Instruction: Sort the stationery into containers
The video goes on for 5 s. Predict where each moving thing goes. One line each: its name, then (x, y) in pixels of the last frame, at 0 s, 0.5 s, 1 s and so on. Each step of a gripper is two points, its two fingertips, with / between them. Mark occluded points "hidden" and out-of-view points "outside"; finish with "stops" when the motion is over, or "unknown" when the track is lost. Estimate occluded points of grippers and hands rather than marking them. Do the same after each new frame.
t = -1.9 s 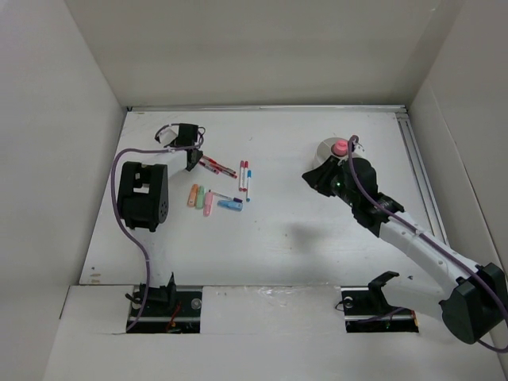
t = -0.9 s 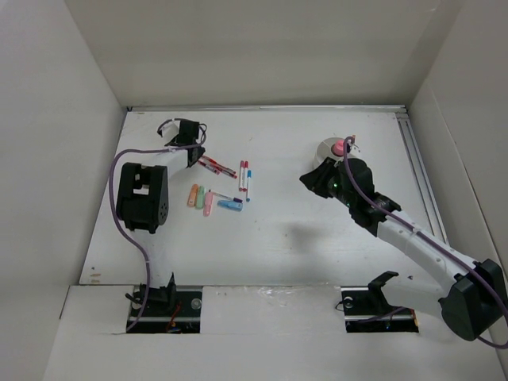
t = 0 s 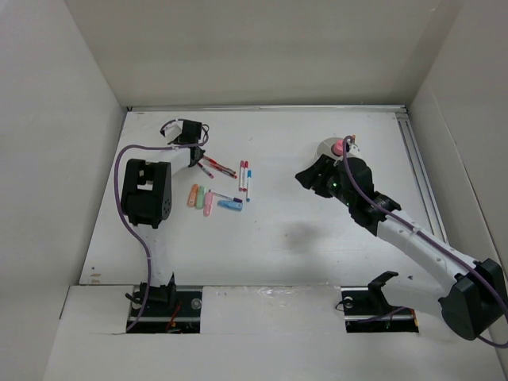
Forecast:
pink patterned pen: (202, 167) (202, 145) (227, 164) (250, 175) (257, 180) (257, 181) (297, 155) (349, 145) (364, 146) (351, 146) (351, 147)
left gripper: (197, 163)/(201, 160) (197, 141)/(200, 137) (226, 154)/(227, 150) (252, 163)/(253, 161) (262, 168)/(263, 165) (264, 170)/(265, 168) (263, 169)/(261, 166) (255, 170)/(251, 166) (246, 168)/(240, 163) (239, 168)/(234, 162) (232, 173)/(234, 165)
right gripper: (295, 175)/(306, 187) (297, 171)/(308, 186) (290, 167)/(306, 180) (268, 164)/(287, 174) (260, 162)/(277, 169) (260, 159)/(267, 163) (305, 138)/(308, 141) (355, 133)/(358, 138) (360, 141)/(364, 145) (348, 143)/(352, 144) (343, 136)/(352, 143)

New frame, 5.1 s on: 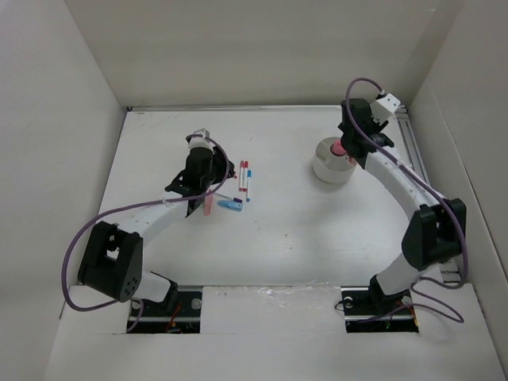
dark red pen: (221, 170) (221, 170) (220, 170) (220, 169) (219, 169) (219, 170) (227, 166) (254, 172) (265, 175) (280, 165) (322, 142)
left gripper: (230, 175)/(233, 165) (219, 172)/(227, 164) (218, 171)/(226, 165) (219, 171)/(225, 166) (219, 172)/(224, 168) (218, 172)/(222, 169) (227, 168)/(229, 165) (253, 174)/(255, 171) (265, 176)/(266, 173) (269, 177)/(268, 174) (263, 173)/(261, 169)
right gripper: (342, 135)/(352, 143) (328, 154)/(335, 163) (312, 164)/(319, 175) (309, 165)/(317, 177) (306, 165)/(315, 178) (303, 166)/(312, 179) (291, 167)/(303, 178) (271, 164)/(289, 174) (266, 163)/(277, 169) (280, 151)/(285, 156) (323, 130)/(327, 135)

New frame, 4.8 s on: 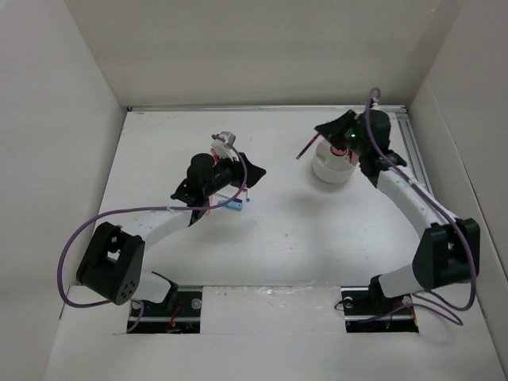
dark red pen: (313, 141) (339, 143) (357, 144) (352, 146) (353, 149) (355, 148) (356, 148) (356, 148) hidden hidden (356, 148)
left gripper: (266, 172)/(264, 169) (259, 173)/(257, 169) (254, 174)/(252, 169) (252, 173)/(250, 169) (247, 175)/(247, 169) (237, 175)/(240, 167) (227, 173)/(233, 166) (221, 172)/(231, 166) (224, 170)/(233, 164) (225, 167)/(234, 160) (224, 165)/(233, 158)
right gripper: (314, 128)/(319, 133) (337, 135)/(341, 139) (352, 139)/(356, 143) (347, 141)/(352, 143) (344, 143)/(352, 146) (345, 138)/(352, 148) (334, 142)/(338, 155) (317, 153)/(321, 163) (307, 156)/(311, 168) (304, 158)/(308, 169) (301, 160)/(306, 170)

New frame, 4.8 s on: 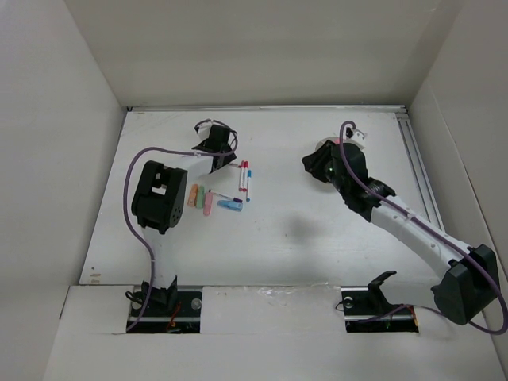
left gripper: (225, 166)/(235, 158) (223, 165)/(229, 159) (220, 163)/(224, 159) (213, 164)/(219, 158) (204, 167)/(221, 151) (196, 153)/(214, 140) (195, 165)/(221, 146) (210, 170)/(236, 155) (217, 172)/(234, 165) (222, 169)/(228, 166) (231, 165)/(235, 163)
right gripper: (302, 160)/(306, 170) (301, 160)/(306, 171) (300, 161)/(305, 172) (299, 161)/(305, 172) (298, 162)/(304, 173) (299, 160)/(306, 172) (298, 160)/(306, 172) (298, 161)/(306, 172) (298, 161)/(306, 172) (294, 162)/(303, 173) (277, 163)/(293, 173)

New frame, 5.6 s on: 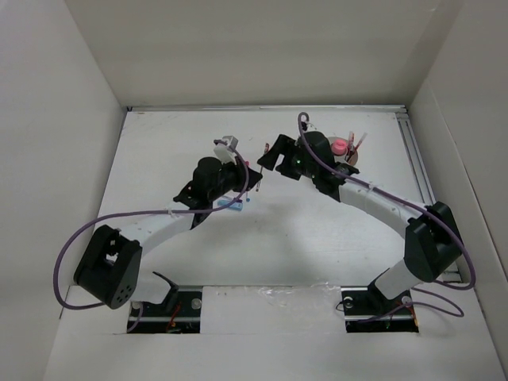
clear pen with red grip: (262, 167) (267, 171) (282, 159) (360, 129) hidden hidden hidden (362, 145) stops
left gripper: (260, 178)/(262, 175) (265, 181)/(266, 178) (271, 185)/(272, 182) (273, 186)/(273, 183) (272, 187)/(272, 184) (271, 188)/(271, 185) (269, 188)/(269, 185) (251, 184)/(254, 179) (236, 188)/(241, 183) (245, 194)/(256, 191) (253, 195)/(266, 194)
right gripper: (257, 162)/(277, 169) (264, 156)/(269, 161) (282, 144)/(286, 149) (364, 122)/(367, 128) (353, 131)/(357, 135) (341, 140)/(345, 143) (333, 144)/(343, 148) (332, 156)/(338, 163) (319, 166)/(324, 175) (307, 170)/(313, 181) (309, 169)/(316, 180)

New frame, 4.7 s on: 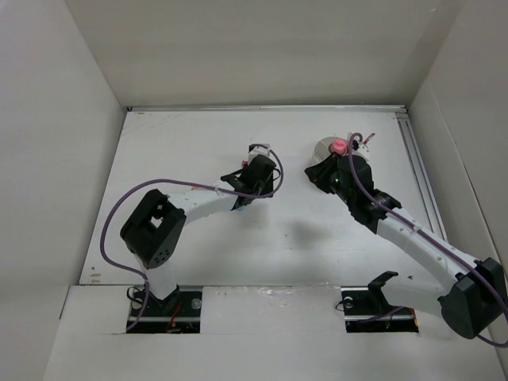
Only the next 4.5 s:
left gripper: (256, 195)/(270, 194) (251, 195)/(264, 194) (247, 195)/(258, 194) (245, 195)/(256, 194) (243, 195)/(255, 194) (243, 195)/(255, 194) (245, 195)/(253, 195) (252, 196)/(257, 195) (268, 197)/(271, 195) (284, 198)/(285, 194)
right gripper: (305, 170)/(311, 181) (312, 168)/(320, 180) (320, 166)/(328, 178) (322, 166)/(330, 178) (322, 166)/(330, 178) (321, 166)/(329, 178) (320, 166)/(328, 178) (313, 167)/(323, 178) (299, 169)/(313, 179) (285, 171)/(302, 180)

